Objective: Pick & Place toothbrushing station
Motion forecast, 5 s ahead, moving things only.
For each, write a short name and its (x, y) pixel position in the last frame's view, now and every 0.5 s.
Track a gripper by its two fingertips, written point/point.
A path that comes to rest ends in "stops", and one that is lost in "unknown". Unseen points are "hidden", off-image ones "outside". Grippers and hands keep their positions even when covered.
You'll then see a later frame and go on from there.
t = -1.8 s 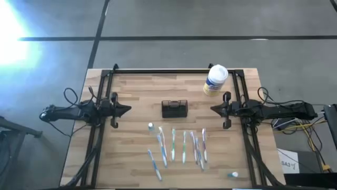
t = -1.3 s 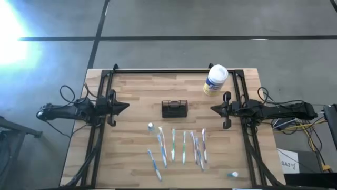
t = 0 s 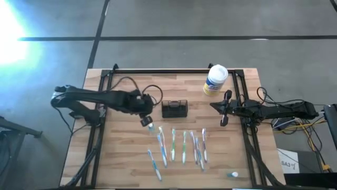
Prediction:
small mouthwash bottle with white cap: (151, 128) hidden hidden hidden hidden hidden (161, 122) (167, 111) (172, 104) (173, 105) (174, 107)
robot's left gripper: (147, 106)/(149, 110) (147, 116)/(150, 123) (148, 120)/(152, 127) (151, 121)/(154, 128) (151, 122)/(154, 129) (151, 122)/(153, 126) (153, 121)/(154, 124) (164, 103)/(164, 107) (169, 98)/(168, 102) (172, 102)/(171, 105) (171, 103)/(170, 106)

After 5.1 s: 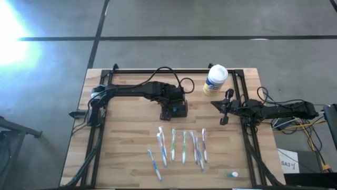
robot's left gripper: (172, 103)/(171, 107) (173, 105)/(172, 108) (173, 107)/(172, 110) (174, 105)/(172, 112) (175, 101)/(174, 110) (166, 98)/(165, 107) (153, 113)/(153, 113) (153, 113)/(153, 113) (157, 115)/(157, 115) (159, 113)/(159, 113) (159, 112)/(159, 112)
robot's right gripper: (211, 102)/(211, 102) (211, 102)/(211, 102) (211, 102)/(211, 102) (211, 103)/(211, 103) (210, 103)/(210, 103) (210, 103)/(210, 103) (208, 106)/(208, 106) (203, 106)/(203, 106) (194, 106)/(194, 106) (187, 110)/(187, 110) (185, 112)/(185, 112)

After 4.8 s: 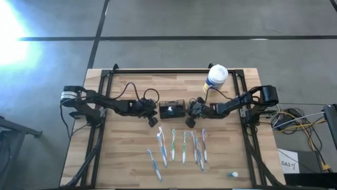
robot's left gripper: (159, 112)/(159, 113) (159, 113)/(159, 113) (160, 113)/(160, 113) (161, 113)/(161, 113) (160, 114)/(160, 114) (157, 111)/(157, 112) (145, 110)/(145, 111) (135, 117)/(135, 118) (135, 118)/(134, 119) (135, 118)/(135, 119) (134, 120)/(134, 121)
robot's right gripper: (185, 111)/(185, 111) (185, 113)/(185, 113) (185, 113)/(185, 113) (184, 115)/(184, 115) (185, 115)/(185, 115) (190, 113)/(190, 113) (205, 113)/(205, 113) (215, 131)/(215, 127) (226, 164)/(225, 158) (230, 179)/(230, 172) (236, 182)/(238, 176)

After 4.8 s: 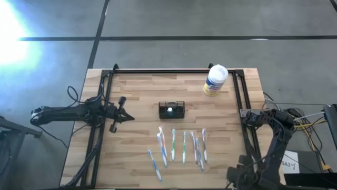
small mouthwash bottle with white cap: hidden (233, 175) (233, 175) (233, 175) (233, 175) (233, 175) (230, 172) (208, 141) (192, 119) hidden hidden
robot's right gripper: (234, 180)/(236, 174) (235, 180)/(236, 171) (237, 179)/(238, 170) (235, 178)/(236, 169) (234, 178)/(235, 169) (234, 178)/(234, 172) (233, 176)/(233, 173) (207, 147)/(207, 144) (187, 113)/(187, 110) (176, 110)/(176, 107) (174, 112)/(174, 109)

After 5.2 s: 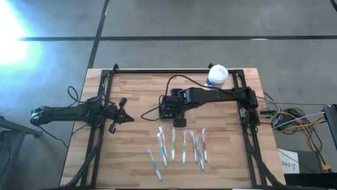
robot's right gripper: (173, 112)/(173, 109) (173, 110)/(173, 107) (173, 112)/(173, 110) (172, 113)/(173, 110) (173, 113)/(173, 110) (173, 114)/(173, 110) (172, 113)/(173, 107) (170, 106)/(170, 101) (168, 106)/(168, 106) (198, 105)/(198, 105) (203, 109)/(203, 109)

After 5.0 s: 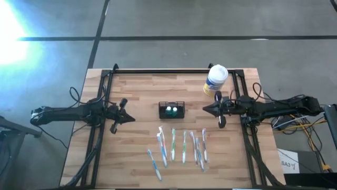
purple and white toothbrush: (204, 145) (204, 145) (204, 145) (204, 145) (204, 145) (204, 145) (204, 145) (209, 141) (197, 125) (184, 104) (184, 93)
robot's right gripper: (203, 109)/(203, 108) (203, 109)/(203, 109) (203, 109)/(203, 109) (209, 123)/(209, 123) (204, 131)/(209, 127) (200, 136)/(206, 131) (201, 135)/(206, 131) (202, 133)/(202, 133) (189, 120)/(189, 120) (181, 98)/(181, 98) (186, 90)/(186, 90)

